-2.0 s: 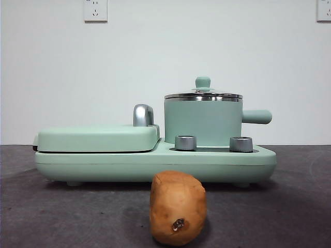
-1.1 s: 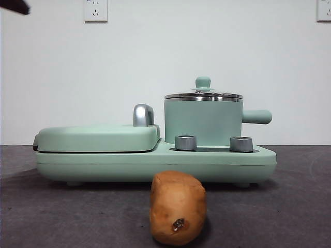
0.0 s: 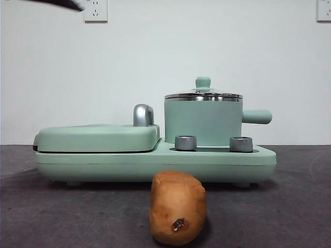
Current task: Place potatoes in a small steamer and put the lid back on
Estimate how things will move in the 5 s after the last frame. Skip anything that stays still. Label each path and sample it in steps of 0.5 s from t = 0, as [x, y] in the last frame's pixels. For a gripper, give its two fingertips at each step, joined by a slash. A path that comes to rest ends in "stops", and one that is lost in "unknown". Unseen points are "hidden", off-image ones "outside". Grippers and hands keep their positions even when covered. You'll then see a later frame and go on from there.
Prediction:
glass lid with green knob: [203, 92] [203, 92] [203, 92] [203, 92] [203, 92] [203, 92] [203, 89] [182, 26] [148, 18] [130, 19] [130, 19]
left gripper: [83, 10]/[80, 4] [134, 7]/[143, 1] [170, 56]/[198, 43] [188, 76]/[219, 66] [194, 85]/[225, 79] [195, 88]/[216, 87] [195, 84]/[211, 83] [172, 15]/[191, 13] [139, 6]/[158, 5] [122, 7]/[140, 5] [121, 7]/[140, 5]
right gripper: outside outside outside outside outside outside outside [277, 4]/[317, 36] [205, 73]/[260, 103] [158, 162]/[230, 182] [135, 202]/[212, 215]

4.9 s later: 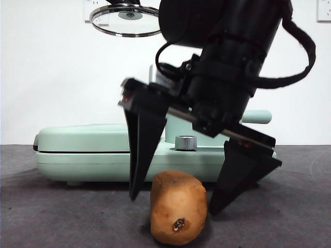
glass lid with green knob: [130, 19] [129, 20] [128, 20] [126, 21] [126, 21] [126, 21] [126, 21] [129, 21] [139, 18] [147, 16] [167, 12]
orange-brown potato: [178, 208] [181, 209] [169, 151] [191, 50] [202, 64] [204, 91] [205, 103] [203, 104] hidden hidden hidden
left gripper: [122, 7]/[140, 5] [121, 7]/[139, 5] [120, 8]/[139, 6] [117, 9]/[137, 7] [117, 9]/[137, 7] [117, 9]/[137, 7] [118, 9]/[137, 7] [121, 8]/[140, 6] [131, 4]/[150, 2] outside outside
right gripper: [133, 200]/[212, 214] [151, 218]/[209, 215] [142, 164]/[194, 153] [173, 60]/[203, 66] [187, 70]/[212, 73] [190, 95]/[213, 97] [191, 106]/[215, 107] [192, 87]/[221, 90] [212, 24]/[246, 33] outside outside

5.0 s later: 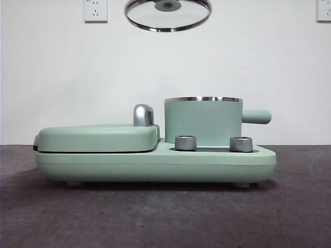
glass lid with green knob: [168, 11] [202, 39] [206, 62] [207, 75] [204, 83] [202, 90] [204, 92] stops
left gripper: outside [194, 29]/[213, 26] [197, 54]/[215, 51] [199, 67]/[216, 66] [196, 78]/[212, 76] [194, 85]/[211, 84] [196, 88]/[213, 87] [191, 89]/[222, 85] outside outside outside

